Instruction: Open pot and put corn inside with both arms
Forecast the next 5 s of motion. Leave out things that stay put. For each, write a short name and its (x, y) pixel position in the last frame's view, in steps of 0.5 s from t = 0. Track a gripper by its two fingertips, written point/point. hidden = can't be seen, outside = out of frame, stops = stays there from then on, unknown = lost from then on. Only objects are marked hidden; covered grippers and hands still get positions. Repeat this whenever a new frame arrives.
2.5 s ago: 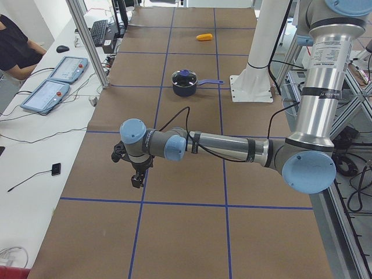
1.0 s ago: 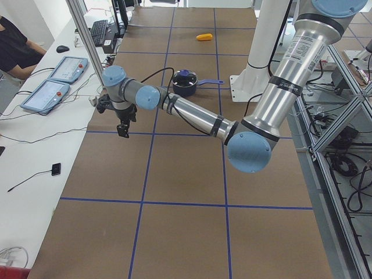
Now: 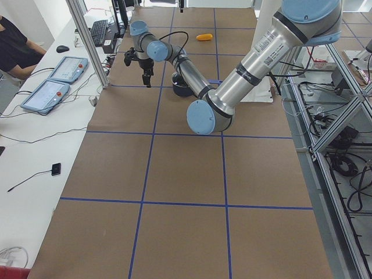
robot's left gripper: (149, 87)/(152, 76) (159, 78)/(162, 68) (167, 73)/(170, 64) (170, 73)/(174, 64) (173, 73)/(177, 64) (174, 73)/(178, 65) stops
robot's right gripper: (182, 11)/(181, 6) (186, 17)/(184, 12) (191, 23)/(189, 18) (199, 29)/(195, 23) (204, 32)/(199, 26) (206, 34)/(202, 29) (206, 37)/(202, 33) (207, 39)/(203, 35) (209, 40)/(205, 36) stops

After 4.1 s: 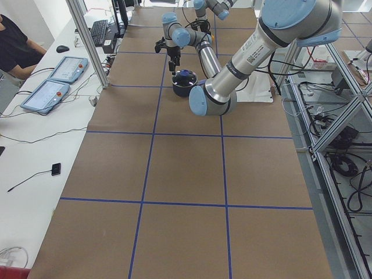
glass pot lid with blue knob: (184, 77) (184, 77) (184, 77) (184, 77) (184, 77) (183, 77) (182, 77) (181, 76) (176, 79) (170, 83) (164, 91)
robot's left gripper: (174, 75)/(178, 66) (174, 75)/(178, 67) (175, 76)/(179, 67) (181, 76)/(185, 67) (184, 76)/(188, 68) (183, 78)/(187, 69) (183, 78)/(186, 71) (181, 76)/(184, 69) (177, 74)/(180, 67) (168, 80)/(172, 73) (157, 91)/(162, 84)
robot's right gripper: (209, 40)/(206, 37) (209, 40)/(207, 38) (208, 39)/(206, 37) (201, 39)/(199, 38) (195, 39)/(193, 38) (194, 39)/(193, 38) (194, 39)/(193, 38) (193, 40)/(191, 38) (191, 42)/(190, 41) (192, 49)/(190, 48) (191, 59)/(189, 58)

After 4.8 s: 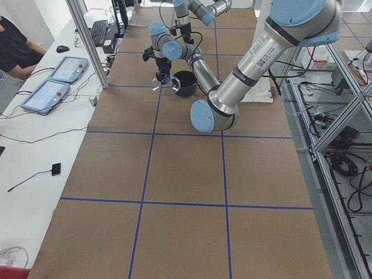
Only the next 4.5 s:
glass pot lid with blue knob: (166, 85) (162, 100) (158, 116) (155, 131) (158, 139) (162, 147) (164, 151) stops
robot's left gripper: (161, 87)/(166, 80) (152, 99)/(158, 92) (149, 112)/(156, 105) (151, 130)/(158, 122) (156, 141)/(163, 133) (159, 147)/(166, 138) (160, 148)/(167, 139) (156, 147)/(164, 133) (142, 161)/(152, 146) (139, 175)/(149, 158)
robot's right gripper: (191, 55)/(189, 54) (192, 64)/(190, 63) (190, 69)/(188, 68) (190, 69)/(185, 67) (183, 64)/(178, 61) (175, 57)/(172, 54) (173, 53)/(170, 50) (168, 45)/(166, 41) (167, 29)/(165, 24) (173, 14)/(172, 9)

